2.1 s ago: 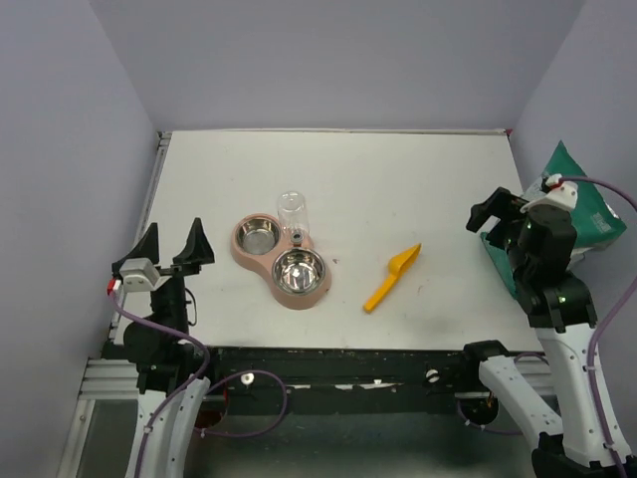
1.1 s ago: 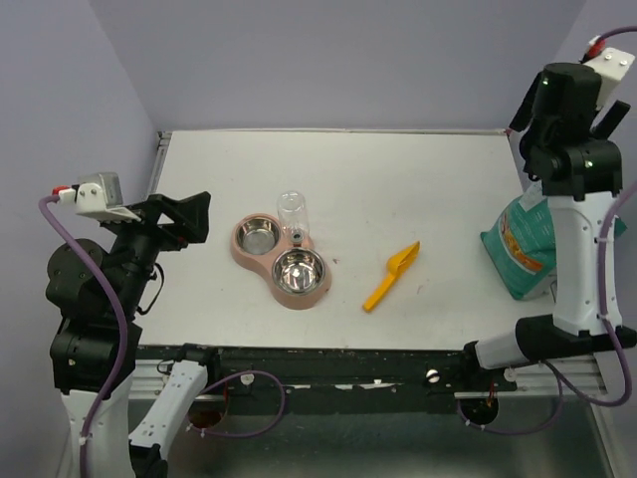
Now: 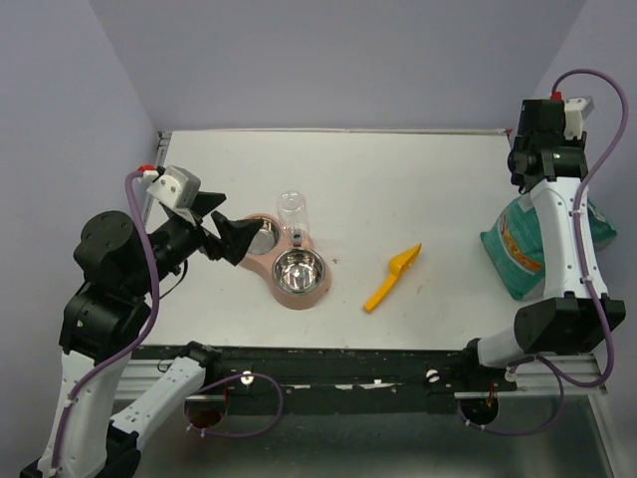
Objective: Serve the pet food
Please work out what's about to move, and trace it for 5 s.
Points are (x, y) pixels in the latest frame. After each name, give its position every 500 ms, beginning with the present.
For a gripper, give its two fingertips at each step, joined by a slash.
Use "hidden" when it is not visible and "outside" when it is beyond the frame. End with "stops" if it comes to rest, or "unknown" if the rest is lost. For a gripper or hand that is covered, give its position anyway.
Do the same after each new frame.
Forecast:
green pet food bag: (546, 229) (528, 232) (504, 233) (475, 231) (445, 225) stops
yellow plastic scoop: (394, 274) (394, 274) (394, 274) (394, 274) (389, 272) (370, 266) stops
robot's left gripper: (228, 195)/(264, 218) (292, 184)/(312, 199) (379, 193)/(401, 196) (406, 201)/(431, 200) (393, 192)/(422, 194) (430, 195)/(455, 199) (449, 198)/(458, 200) (454, 201)/(454, 201) (451, 202)/(451, 202) (450, 199)/(450, 199) (443, 193)/(451, 190)
robot's right gripper: (581, 180)/(581, 180) (541, 187)/(541, 187) (495, 188)/(495, 188) (461, 183)/(461, 183) (436, 171)/(436, 171) (440, 170)/(440, 170) (443, 170)/(444, 171) (450, 134)/(478, 154) (453, 183)/(480, 198) (446, 195)/(466, 203) (448, 198)/(461, 202)

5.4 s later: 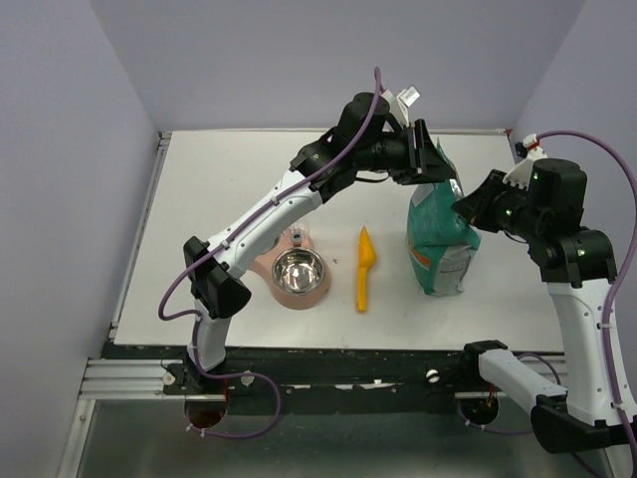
robot's left gripper: (443, 177)/(455, 172) (440, 180)/(451, 174) (450, 177)/(455, 174) (454, 177)/(454, 177) (451, 178)/(451, 178) (451, 177)/(451, 177) (450, 177)/(450, 177) (441, 188)/(441, 188) (451, 169)/(466, 163) (453, 177)/(464, 171) (458, 178)/(461, 177)
robot's right gripper: (454, 204)/(458, 205) (453, 203)/(457, 205) (452, 203)/(457, 204) (457, 180)/(471, 185) (452, 175)/(466, 179) (451, 182)/(460, 184) (462, 180)/(462, 180) (485, 177)/(485, 177) (468, 180)/(468, 180) stops

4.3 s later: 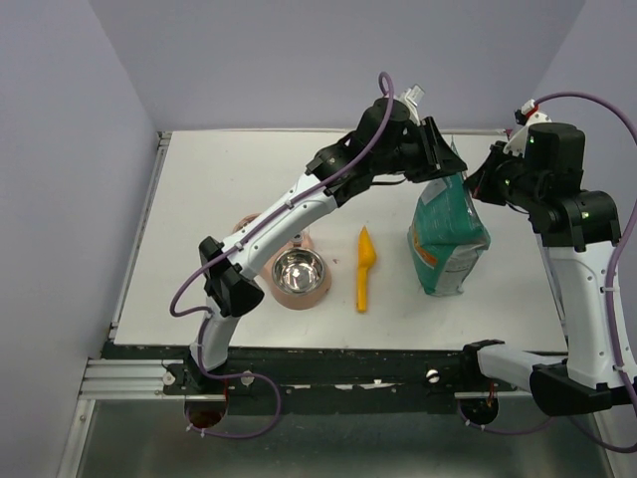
robot's left gripper: (454, 170)/(465, 164) (456, 177)/(461, 175) (460, 178)/(460, 178) (454, 178)/(454, 178) (455, 178)/(455, 178) (449, 182)/(466, 176) (449, 187)/(466, 180) (457, 182)/(465, 179) (461, 182)/(465, 181) (466, 178)/(466, 178) (466, 179)/(466, 179)
robot's right gripper: (466, 180)/(466, 180) (465, 178)/(465, 178) (464, 180)/(466, 181) (458, 184)/(459, 184) (477, 173)/(477, 173) (477, 175)/(477, 175) (468, 189)/(481, 193) (469, 180)/(483, 184) (466, 192)/(480, 193) (464, 185)/(478, 185) (466, 184)/(477, 184)

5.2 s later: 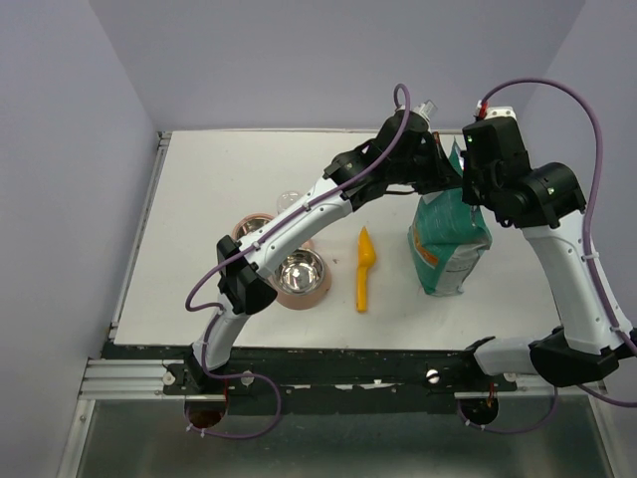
robot's left gripper: (463, 182)/(463, 182) (461, 182)/(464, 181) (462, 181)/(474, 177) (466, 182)/(471, 180) (469, 179)/(469, 179) (459, 186)/(460, 186) (451, 189)/(470, 178) (463, 172)/(474, 165) (464, 176)/(468, 173) (464, 179)/(468, 177) (468, 180)/(475, 176)
robot's right gripper: (473, 186)/(478, 186) (472, 184)/(477, 185) (476, 186)/(476, 186) (473, 186)/(473, 186) (474, 185)/(474, 185) (480, 181)/(480, 181) (478, 185)/(483, 186) (487, 167)/(511, 178) (487, 161)/(505, 173) (478, 163)/(494, 168) (479, 165)/(493, 169)

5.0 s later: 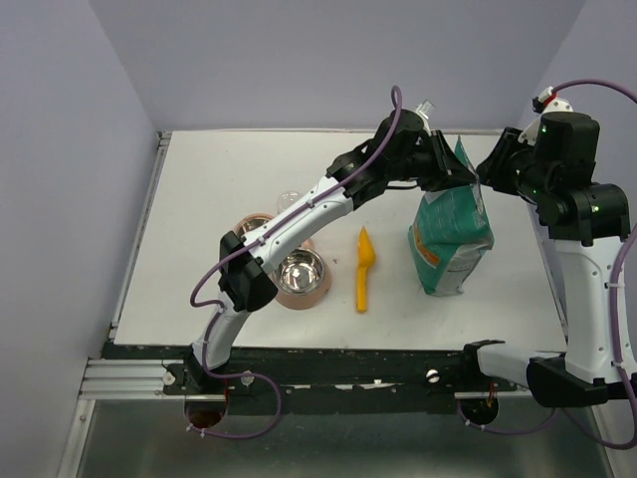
robot's left gripper: (468, 180)/(474, 176) (476, 176)/(476, 176) (474, 178)/(474, 178) (472, 179)/(472, 179) (460, 188)/(460, 188) (456, 185)/(456, 185) stops
robot's right gripper: (479, 165)/(493, 169) (480, 170)/(492, 173) (471, 165)/(481, 168) (475, 166)/(475, 166) (483, 172)/(483, 172) (476, 169)/(476, 169) (467, 179)/(479, 181) (472, 179)/(491, 183) (462, 182)/(479, 185) (478, 186)/(480, 186) (478, 190)/(478, 190)

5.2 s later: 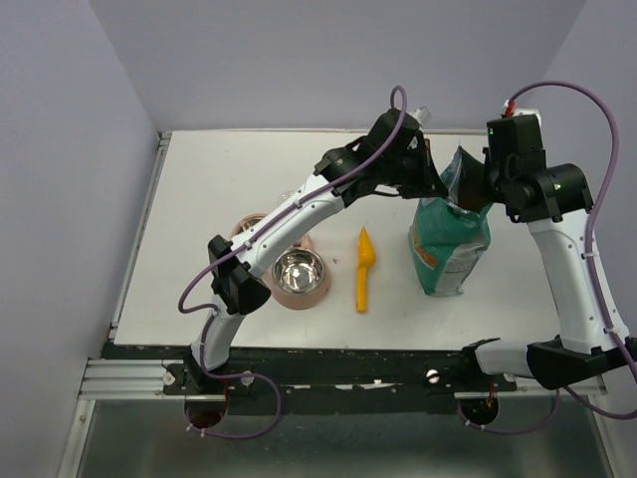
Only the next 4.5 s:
green pet food bag: (451, 225) (448, 226) (446, 226) (445, 227) (456, 227) (501, 235) (500, 259) (489, 267) stops
robot's left gripper: (445, 189)/(445, 189) (414, 159)/(414, 159) (423, 177)/(446, 174) (442, 189)/(442, 189) (435, 185)/(435, 185) (477, 194)/(477, 194) (415, 219)/(430, 223) (358, 239)/(376, 246) (354, 281)/(381, 291) (357, 295)/(381, 302)
robot's right gripper: (497, 186)/(497, 186) (480, 189)/(480, 189) (473, 189)/(473, 189) (473, 189)/(473, 189) (501, 179)/(501, 179) (555, 190)/(555, 190) (484, 226)/(484, 226) (477, 229)/(477, 229) (479, 230)/(479, 230) (485, 233)/(485, 233)

